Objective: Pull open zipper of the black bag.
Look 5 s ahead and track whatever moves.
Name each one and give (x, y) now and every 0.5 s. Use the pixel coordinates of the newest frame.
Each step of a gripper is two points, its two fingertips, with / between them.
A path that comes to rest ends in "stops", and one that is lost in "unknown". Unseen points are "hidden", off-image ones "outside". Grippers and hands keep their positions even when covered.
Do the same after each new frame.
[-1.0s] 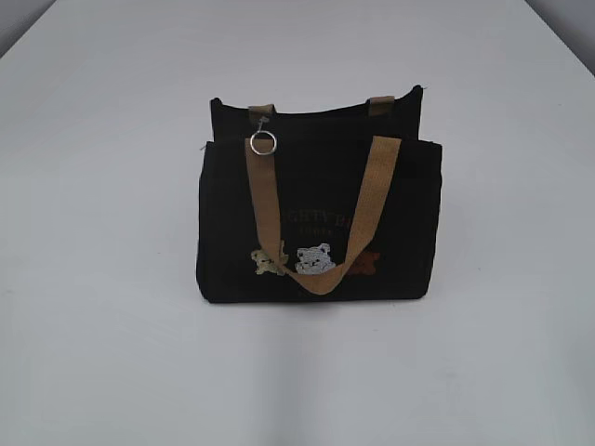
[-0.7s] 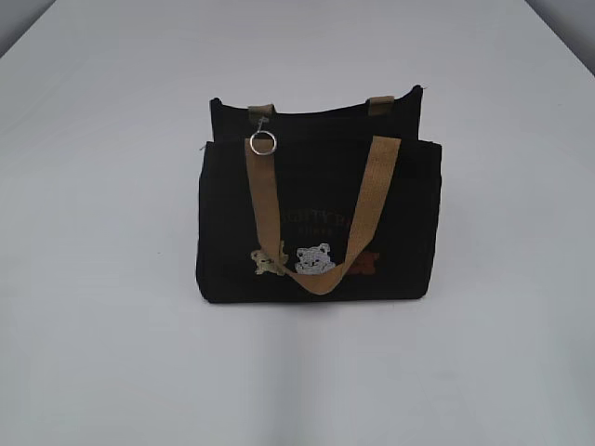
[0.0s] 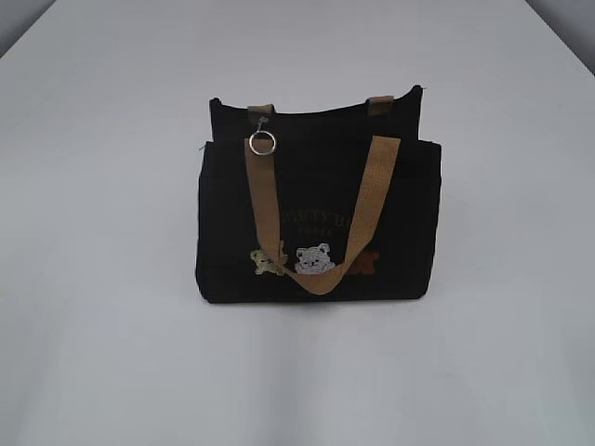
metal ring zipper pull: (263, 138) (263, 138) (263, 138) (264, 139) (269, 143) (269, 143) (269, 137) (316, 133) (413, 131) (402, 133) (401, 132)
robot's left gripper: outside (94, 169)/(120, 196) (180, 205)/(196, 239) (237, 203)/(241, 211) (241, 206)/(243, 210) (241, 206)/(243, 211) (240, 206)/(242, 210) (242, 207)/(244, 211) (232, 204)/(240, 217) (139, 228)/(159, 231) outside
robot's right gripper: outside outside outside (568, 242)/(593, 226) (287, 114)/(309, 117) (258, 138)/(280, 142) (261, 135)/(271, 137) (333, 133)/(334, 133) (410, 130)/(421, 133) (519, 163)/(553, 163) outside

